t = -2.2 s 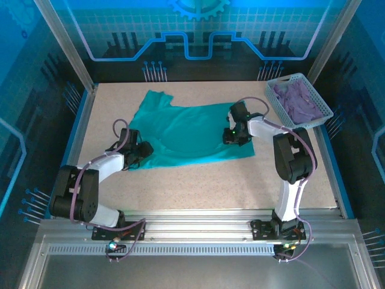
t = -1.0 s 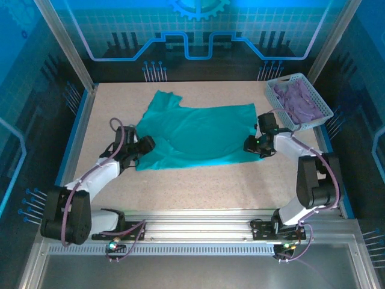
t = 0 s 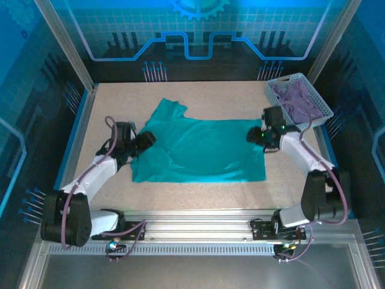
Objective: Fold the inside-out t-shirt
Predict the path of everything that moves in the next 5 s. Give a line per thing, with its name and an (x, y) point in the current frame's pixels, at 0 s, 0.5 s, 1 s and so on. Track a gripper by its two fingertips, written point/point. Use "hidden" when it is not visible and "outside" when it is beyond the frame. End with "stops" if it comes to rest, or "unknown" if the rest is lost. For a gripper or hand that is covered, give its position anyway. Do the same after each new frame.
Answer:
teal t-shirt: (195, 148) (195, 148) (195, 148) (195, 148) (195, 148) (195, 148) (195, 148) (196, 148) (197, 148) (197, 150) (198, 156)
robot's left gripper: (145, 146)/(153, 139) (146, 131)/(154, 124) (149, 127)/(158, 120) (155, 109)/(164, 102) (157, 100)/(167, 96) (158, 104)/(167, 102) (161, 104)/(164, 103) (162, 102)/(162, 102) (155, 89)/(155, 89) (146, 111)/(146, 111) (142, 129)/(142, 129)
robot's right gripper: (250, 138)/(260, 142) (253, 118)/(262, 121) (253, 120)/(261, 122) (257, 121)/(257, 121) (255, 120)/(255, 120) (251, 121)/(251, 121) (250, 121)/(251, 121) (251, 119)/(251, 119) (257, 112)/(258, 112) (261, 127)/(262, 127) (261, 141)/(262, 141)

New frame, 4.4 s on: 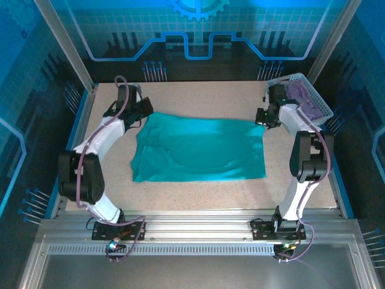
teal t-shirt: (197, 149) (198, 154) (199, 159) stops
robot's left gripper: (149, 107)/(149, 107) (142, 124)/(142, 124) (143, 153)/(144, 153) (140, 154)/(149, 149) (156, 141)/(167, 139) (169, 154)/(178, 152) (172, 164)/(178, 162) (177, 165)/(185, 164) (175, 170)/(184, 169) (164, 160)/(175, 157) (131, 151)/(148, 142)
robot's right gripper: (260, 122)/(260, 122) (261, 139)/(262, 139) (260, 150)/(264, 151) (238, 140)/(250, 139) (226, 145)/(236, 143) (227, 146)/(238, 144) (228, 147)/(239, 145) (229, 148)/(240, 147) (230, 150)/(241, 148) (229, 149)/(241, 147) (223, 149)/(238, 145)

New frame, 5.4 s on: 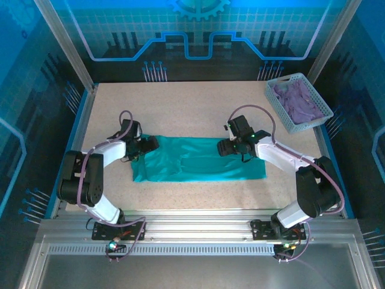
teal t-shirt: (199, 159) (200, 159) (176, 152) (160, 146) (163, 144) (174, 146) (175, 147) stops
robot's left gripper: (139, 153)/(155, 146) (153, 157)/(158, 155) (148, 149)/(148, 149) (108, 129)/(108, 129) (140, 128)/(140, 128) (195, 138)/(204, 138) (167, 125)/(177, 121) (152, 145)/(161, 139) (153, 151)/(162, 145) (152, 144)/(161, 139) (157, 157)/(167, 152)
robot's right gripper: (222, 149)/(237, 145) (222, 149)/(237, 145) (222, 147)/(238, 144) (223, 150)/(238, 146) (223, 151)/(238, 147) (225, 152)/(241, 148) (205, 154)/(219, 149) (185, 145)/(199, 135) (207, 126)/(217, 124) (188, 152)/(194, 150) (197, 146)/(203, 145)

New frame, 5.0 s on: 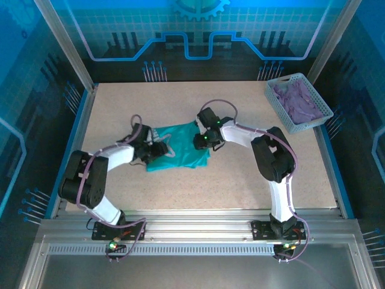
teal t-shirt: (178, 146) (197, 163) (197, 163) (197, 163) (196, 162) (194, 153) (199, 125) (197, 104) (196, 147) (194, 160) (192, 160)
robot's left gripper: (156, 156)/(166, 151) (191, 164)/(202, 163) (172, 132)/(185, 130) (181, 139)/(191, 139) (186, 140)/(188, 140) (183, 132)/(183, 132) (182, 112)/(183, 112) (180, 93)/(180, 93) (181, 145)/(181, 145) (176, 161)/(177, 160) (168, 158)/(174, 155)
robot's right gripper: (197, 146)/(202, 145) (224, 131)/(237, 130) (214, 146)/(228, 144) (213, 145)/(224, 144) (214, 143)/(218, 143) (212, 136)/(213, 136) (213, 111)/(213, 111) (215, 96)/(215, 95) (208, 145)/(208, 145) (207, 151)/(208, 151) (200, 149)/(203, 147)

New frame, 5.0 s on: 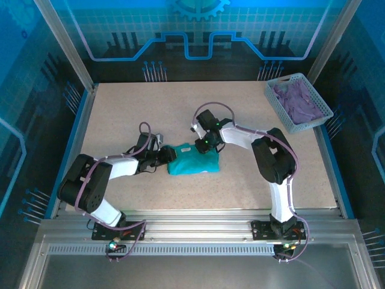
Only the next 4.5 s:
teal t-shirt: (192, 160) (192, 160) (195, 158) (159, 129) (141, 120) (127, 117) (113, 113) stops
robot's left gripper: (168, 157)/(174, 155) (164, 160)/(177, 155) (177, 157)/(179, 156) (150, 124)/(151, 124) (98, 110)/(100, 110) (94, 104)/(114, 104) (113, 144)/(134, 140) (123, 138)/(143, 136) stops
robot's right gripper: (200, 149)/(203, 147) (204, 147)/(212, 142) (206, 152)/(215, 147) (211, 147)/(221, 142) (215, 146)/(225, 141) (225, 141)/(245, 135) (252, 144)/(273, 143) (251, 137)/(271, 136) stops

